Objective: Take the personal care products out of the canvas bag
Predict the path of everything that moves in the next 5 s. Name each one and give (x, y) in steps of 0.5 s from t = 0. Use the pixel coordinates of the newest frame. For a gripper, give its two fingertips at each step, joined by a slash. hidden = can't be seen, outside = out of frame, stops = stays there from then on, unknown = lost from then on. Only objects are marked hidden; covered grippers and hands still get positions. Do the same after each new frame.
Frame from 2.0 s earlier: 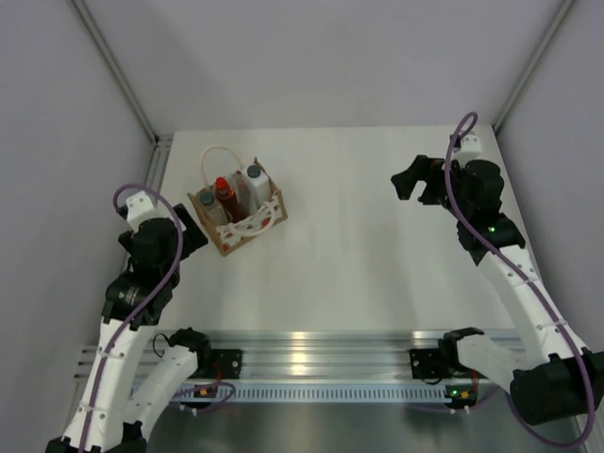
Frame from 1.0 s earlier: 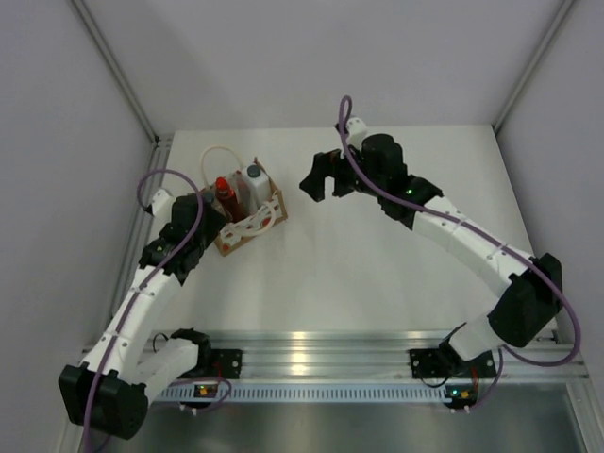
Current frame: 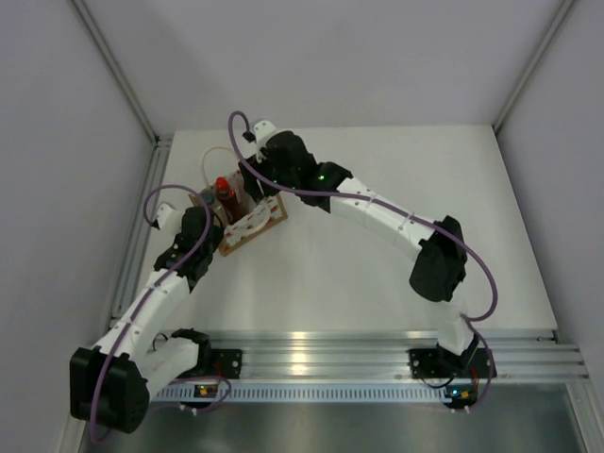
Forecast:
grey squeeze tube: (243, 192) (243, 192) hidden hidden hidden hidden (244, 183) (262, 158) (306, 147) (334, 175) (335, 191)
right gripper: (253, 199)/(272, 195) (242, 195)/(259, 199) (240, 195)/(255, 198) (238, 194)/(252, 197) (237, 193)/(250, 196) (240, 193)/(249, 196) (242, 185)/(250, 188) (260, 161)/(269, 165) (306, 149)/(314, 153) (332, 176)/(340, 180) (331, 190)/(340, 193)

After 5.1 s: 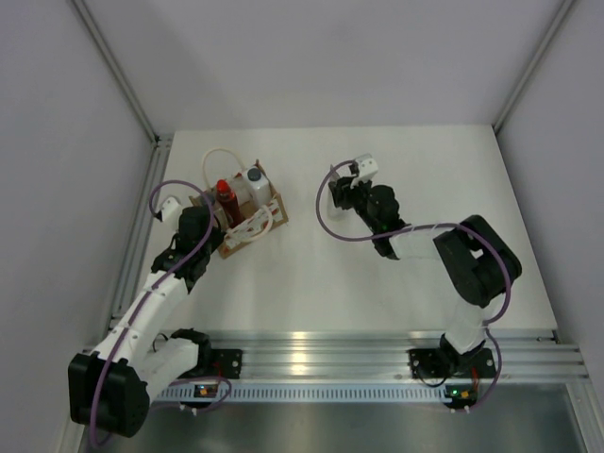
right gripper: (331, 192)/(340, 195) (329, 174)/(349, 185) (286, 167)/(306, 175) (255, 175)/(273, 183) (250, 183)/(267, 192) (246, 183)/(263, 194) (242, 182)/(261, 194) (242, 183)/(261, 193) (245, 188)/(262, 196) stops

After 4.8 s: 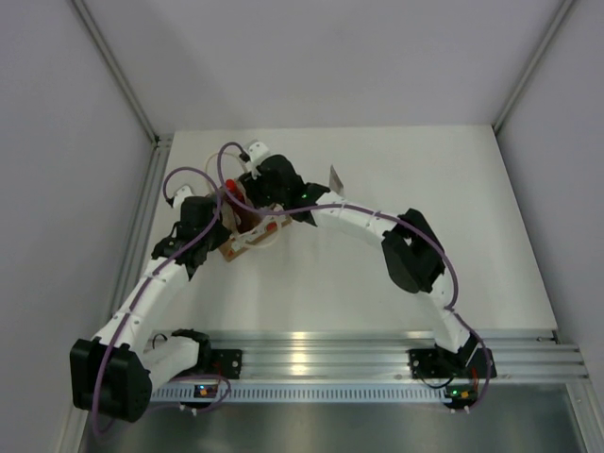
white bottle with dark cap: hidden (261, 186) (274, 173) (338, 151) (383, 172) (377, 190) stops
right gripper: (247, 188)/(263, 194) (249, 179)/(265, 186) (266, 162)/(281, 170) (333, 141)/(347, 147) (376, 158)/(392, 162) (371, 180)/(388, 183) (367, 174)/(389, 177) (306, 184)/(327, 186) (244, 194)/(265, 199) (227, 192)/(247, 201) (223, 194)/(243, 203)

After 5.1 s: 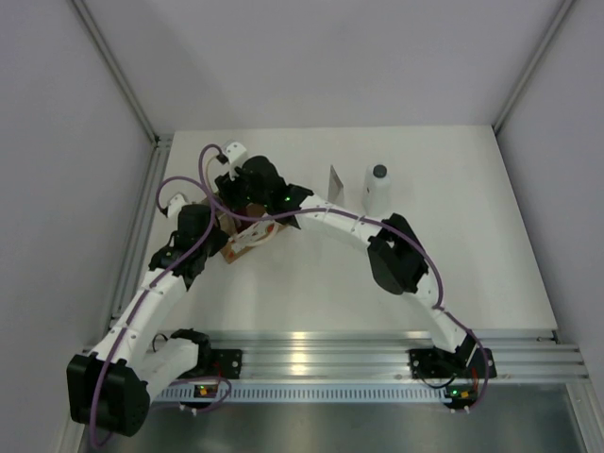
red bottle: (236, 208) (238, 209) (238, 209) hidden hidden (250, 190) (261, 171) (305, 188) (351, 207) (385, 225) (378, 232)
right gripper: (223, 194)/(243, 204) (225, 200)/(242, 209) (226, 202)/(242, 209) (230, 204)/(243, 210) (232, 199)/(245, 206) (236, 184)/(250, 190) (245, 163)/(260, 168) (292, 181)/(307, 185) (340, 201)/(356, 205) (375, 220)/(391, 223) (370, 226)/(386, 230)

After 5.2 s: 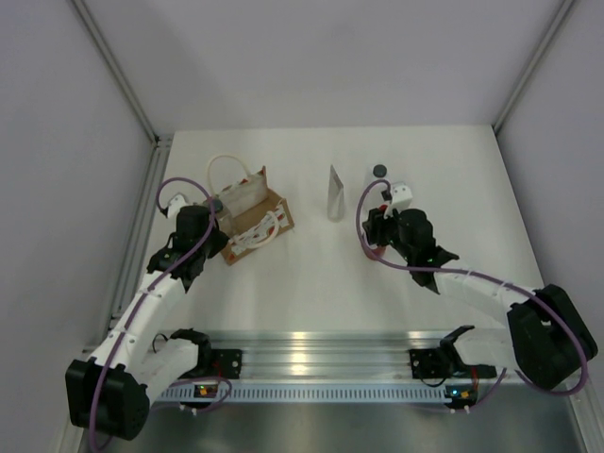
clear bottle with dark cap: (222, 218) (222, 219) (222, 220) (222, 221) (222, 223) (222, 223) (222, 223) hidden hidden (230, 212) (241, 197)
right gripper: (368, 228)/(384, 232) (334, 217)/(352, 225) (295, 203)/(314, 217) (243, 203)/(263, 218) (212, 207)/(231, 220) (212, 207)/(231, 221) (212, 209)/(230, 223) (214, 211)/(231, 223) (218, 213)/(233, 223) (223, 208)/(237, 218) (235, 191)/(250, 201)

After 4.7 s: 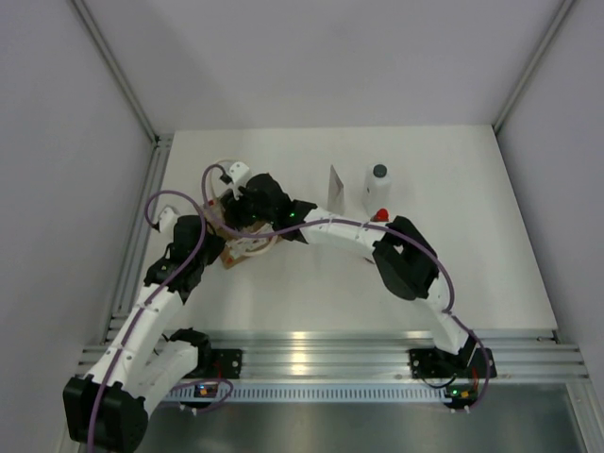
clear bottle with dark cap: (230, 212) (249, 187) (285, 153) (381, 150) (423, 193) (416, 221) stops
left gripper: (218, 237)/(225, 243) (209, 219)/(229, 236) (197, 202)/(231, 224) (177, 199)/(215, 214) (165, 207)/(200, 228) (161, 218)/(194, 240) (160, 218)/(193, 241) (163, 214)/(196, 241) (190, 207)/(213, 244) (196, 220)/(217, 258) (194, 231)/(215, 259)
right gripper: (225, 206)/(239, 215) (243, 181)/(257, 190) (279, 150)/(294, 160) (376, 145)/(392, 152) (418, 186)/(434, 190) (409, 212)/(425, 217) (401, 212)/(427, 219) (413, 204)/(436, 214) (420, 229)/(441, 240) (443, 253)/(465, 264) (447, 258)/(469, 269)

